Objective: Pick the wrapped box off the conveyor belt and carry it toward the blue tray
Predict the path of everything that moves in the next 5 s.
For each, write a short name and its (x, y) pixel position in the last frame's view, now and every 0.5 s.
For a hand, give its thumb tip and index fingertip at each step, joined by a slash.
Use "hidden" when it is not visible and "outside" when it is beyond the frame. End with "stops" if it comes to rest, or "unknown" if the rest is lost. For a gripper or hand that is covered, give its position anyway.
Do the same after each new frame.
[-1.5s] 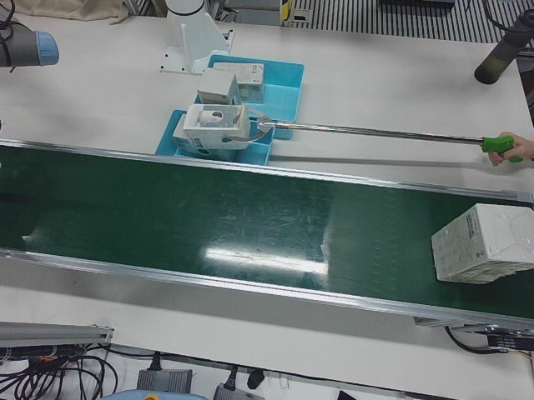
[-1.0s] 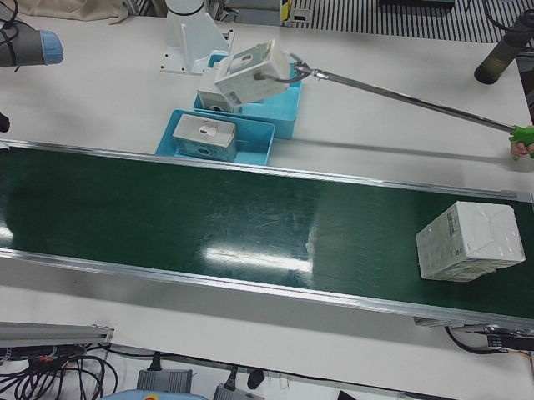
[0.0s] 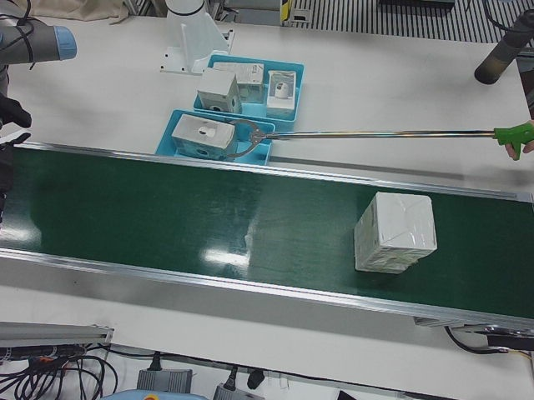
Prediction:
large plastic-wrapped white box: (395, 233) (372, 230) (345, 227) (312, 222) (281, 219) (249, 215) (217, 212) (187, 208) (160, 205) (134, 202) (108, 199)
small white camera box: (204, 138) (192, 141) (183, 143) (178, 145) (194, 142) (215, 127) (238, 99) (251, 76) (245, 68) (238, 59) (234, 56)
metal reacher with green handle: (385, 134) (382, 143) (365, 148) (329, 148) (351, 139) (376, 122) (394, 99) (404, 83) (395, 81) (386, 78) (381, 76)
blue plastic tray: (214, 143) (210, 142) (206, 141) stops
left five-fingered robot hand: (30, 134)/(0, 225) (39, 145)/(1, 235) (43, 144)/(3, 241) (39, 128)/(5, 242) (42, 132)/(5, 243) (44, 136)/(5, 243) (44, 137)/(5, 243) (44, 139)/(5, 244) (44, 143)/(4, 246) (44, 147)/(4, 248) (47, 148)/(4, 250)
human hand on the right: (528, 123)/(512, 158) (523, 129)/(517, 162) (502, 137)/(500, 166) (461, 146)/(454, 170) (482, 134)/(474, 155) (506, 121)/(499, 145) (521, 114)/(518, 142) (530, 107)/(526, 139) (522, 104)/(513, 134) (515, 100)/(499, 129) (498, 98)/(479, 124)

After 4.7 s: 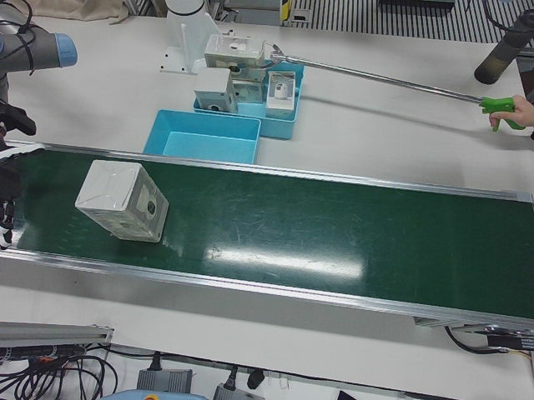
large plastic-wrapped white box: (122, 201) (97, 198) (76, 196) (57, 194) (40, 190) (45, 161) (50, 132) (95, 115) (156, 102) (216, 90) (236, 83)
left five-fingered robot hand: (44, 149)/(3, 248) (50, 147)/(4, 250) (53, 145)/(8, 251) (55, 147)/(15, 249) (56, 146)/(23, 244) (48, 120)/(41, 211) (39, 94)/(58, 178) (81, 80)/(106, 157) (145, 71)/(166, 140) (208, 63)/(226, 124) (217, 57)/(249, 122)
human hand on the right: (511, 98)/(493, 127) (487, 97)/(468, 121) (472, 98)/(453, 119) (470, 100)/(452, 123) stops

